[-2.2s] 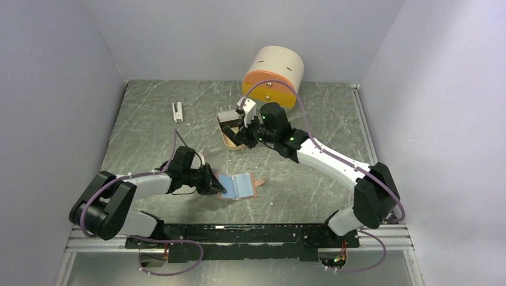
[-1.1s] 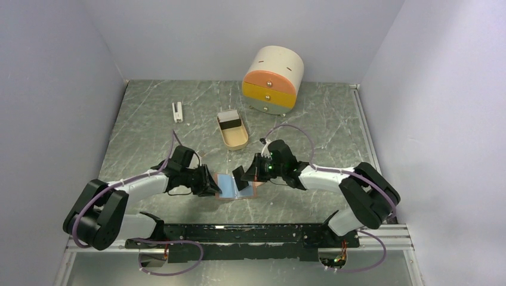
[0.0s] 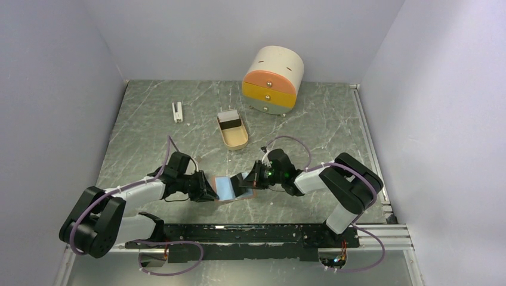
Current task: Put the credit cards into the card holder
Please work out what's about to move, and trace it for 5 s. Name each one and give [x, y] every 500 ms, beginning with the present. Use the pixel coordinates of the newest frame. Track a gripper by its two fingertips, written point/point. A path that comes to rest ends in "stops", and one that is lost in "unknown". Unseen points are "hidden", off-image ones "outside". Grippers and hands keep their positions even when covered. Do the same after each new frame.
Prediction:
black credit card: [239, 185] [238, 185] [238, 186] [238, 186] [237, 186] [237, 186] [234, 186] [232, 187] [232, 188] [227, 189] [225, 189]
robot's right gripper: [240, 185]/[240, 185] [240, 186]/[240, 186] [239, 186]/[240, 186] [237, 185]/[237, 185] [238, 186]/[238, 186] [238, 185]/[238, 185] [236, 187]/[236, 187] [233, 189]/[234, 189] [237, 183]/[242, 184] [229, 188]/[234, 188] [227, 189]/[231, 189]

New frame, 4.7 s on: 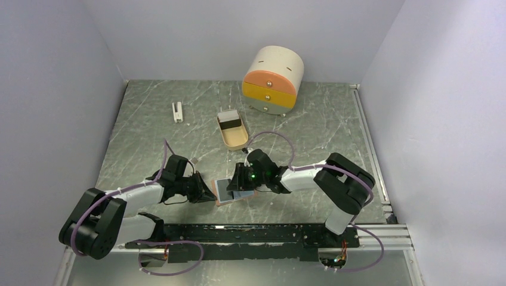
black credit card: [225, 190] [225, 188] [225, 186] [227, 185] [231, 183] [235, 182] hidden hidden hidden hidden hidden
brown card holder with blue sleeves: [234, 190] [234, 188] [235, 186] [236, 185] [240, 184] [243, 183] stops
robot's left gripper: [216, 198]/[216, 197] [215, 197]/[216, 197] [216, 191]/[216, 191] [217, 187]/[218, 186] [225, 183]/[228, 181] [234, 179]/[237, 177] [235, 178]/[239, 175] [237, 178]/[241, 175] [236, 173]/[237, 173] [240, 176]/[241, 175] [242, 178]/[243, 178]
robot's right gripper: [227, 189]/[232, 189] [228, 189]/[233, 189] [245, 177]/[249, 177] [260, 178]/[263, 178] [264, 174]/[268, 174] [264, 178]/[266, 178] [265, 177]/[265, 177] [263, 174]/[263, 174] [262, 172]/[262, 172] [260, 171]/[260, 171] [250, 176]/[250, 176]

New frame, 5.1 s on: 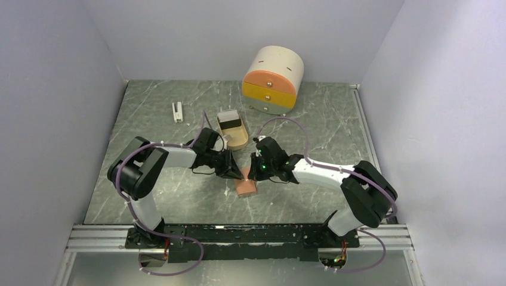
robot's left gripper: [242, 179]/[243, 178] [241, 180]/[243, 179] [239, 183]/[240, 183] [232, 183]/[234, 182] [225, 187]/[227, 186] [230, 187]/[230, 187] [231, 187]/[231, 186] [231, 187]/[232, 186] [231, 187]/[231, 186] [232, 185]/[233, 184] [231, 182]/[231, 182]
robot's right gripper: [249, 177]/[250, 176] [249, 177]/[249, 177] [246, 177]/[246, 177] [244, 177]/[244, 177] [241, 177]/[241, 177] [240, 178]/[240, 178] [240, 178]/[240, 178] [238, 179]/[238, 179] [236, 179]/[237, 178] [227, 182]/[232, 180] [248, 167]/[253, 166]

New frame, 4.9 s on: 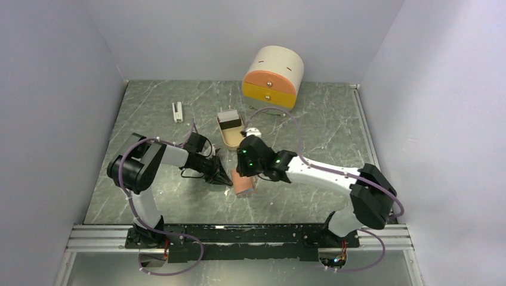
robot's left gripper: [231, 184]/[232, 184] [238, 173]/[239, 173] [239, 176]/[239, 175] [239, 176]/[239, 175] [239, 177]/[240, 177] stops
robot's right gripper: [238, 169]/[243, 168] [260, 171]/[263, 171] [255, 174]/[257, 175] [250, 180]/[252, 180] [251, 173]/[254, 173] [255, 169]/[258, 169] [252, 175]/[254, 175] [249, 176]/[251, 177] [248, 177]/[250, 177] [246, 178]/[248, 178] [244, 180]/[246, 180]

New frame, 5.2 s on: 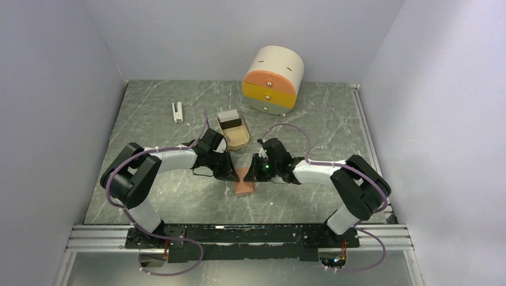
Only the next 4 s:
robot's left gripper: [239, 181]/[239, 180] [239, 181]/[239, 180] [239, 181]/[239, 180] [238, 182]/[238, 182] [238, 182]/[239, 182] [232, 184]/[233, 184] [208, 148]/[223, 142] [187, 143]/[207, 138] [186, 155]/[206, 152]
robot's right gripper: [245, 179]/[246, 179] [245, 178]/[246, 178] [244, 178]/[246, 178] [243, 178]/[244, 178] [243, 179]/[244, 178] [242, 178]/[244, 178] [244, 162]/[255, 160] [261, 152]/[283, 151] [259, 154]/[281, 155]

